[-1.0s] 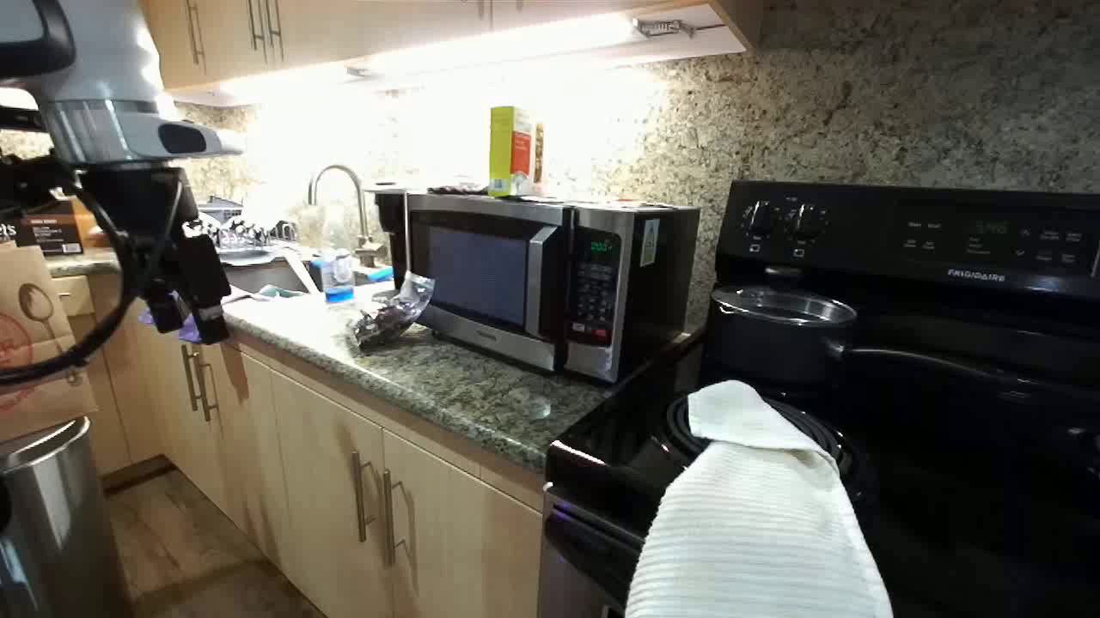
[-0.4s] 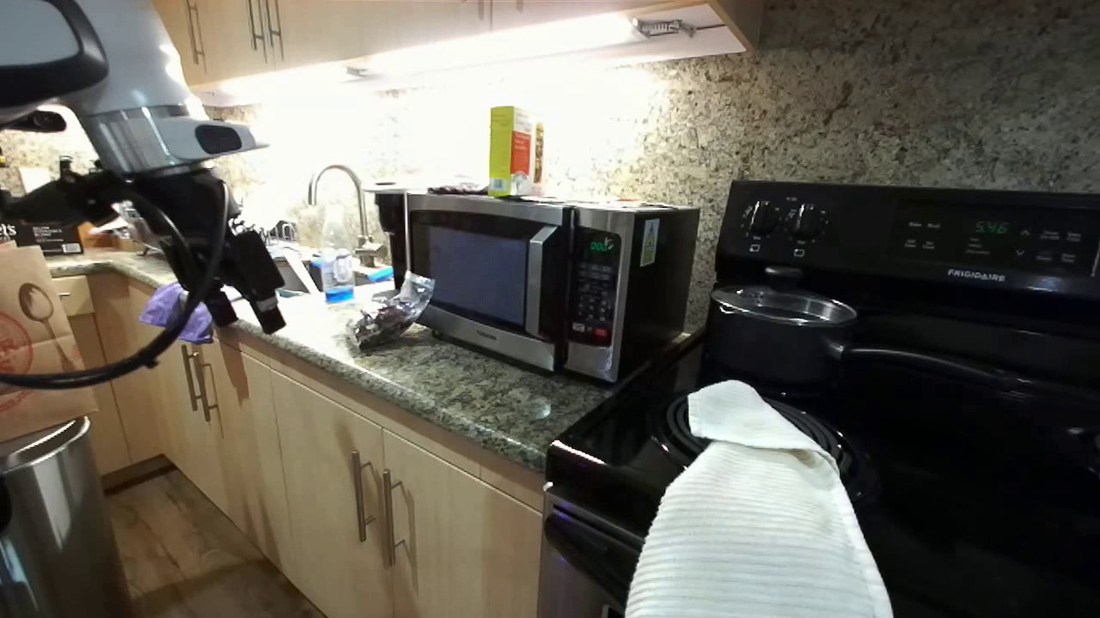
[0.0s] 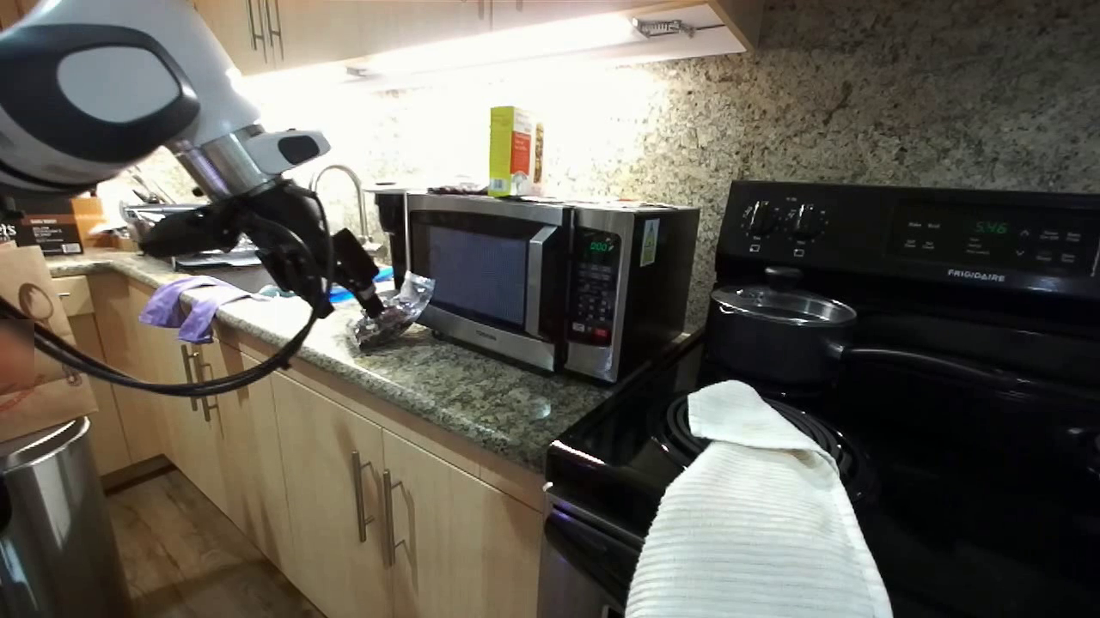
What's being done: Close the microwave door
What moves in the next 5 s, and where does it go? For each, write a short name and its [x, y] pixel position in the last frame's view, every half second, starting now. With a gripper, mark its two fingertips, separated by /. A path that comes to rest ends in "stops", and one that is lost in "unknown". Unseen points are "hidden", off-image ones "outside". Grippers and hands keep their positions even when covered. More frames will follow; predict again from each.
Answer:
gripper: [374, 316]/[329, 317] [442, 292]/[398, 297] [466, 248]/[423, 263] [478, 264]/[438, 271] [485, 251]/[445, 258] [529, 236]/[491, 247] [546, 293]/[512, 300] [552, 302]/[522, 310] [551, 293]/[524, 304] [560, 266]/[535, 284] [555, 269]/[521, 283]

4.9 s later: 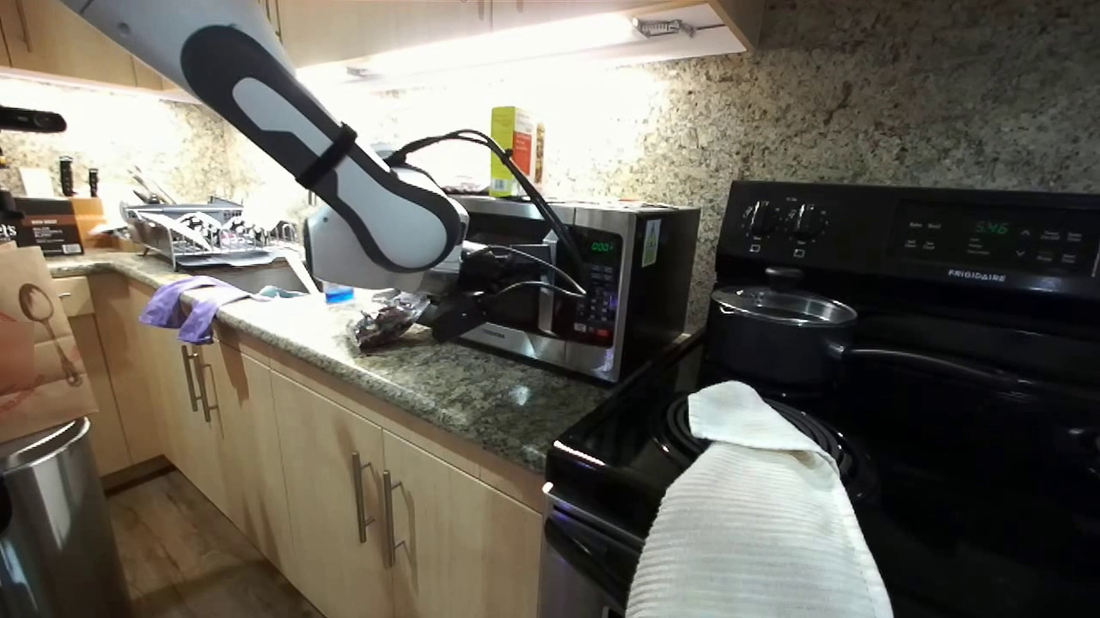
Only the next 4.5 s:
gripper: [560, 269]/[529, 285] [531, 251]/[489, 261] [529, 260]/[486, 270] [536, 292]/[487, 307] [514, 269]/[467, 290] [436, 316]/[389, 318] [356, 358]/[311, 346] [368, 364]/[322, 354] [475, 393]/[427, 392] [453, 391]/[407, 412]

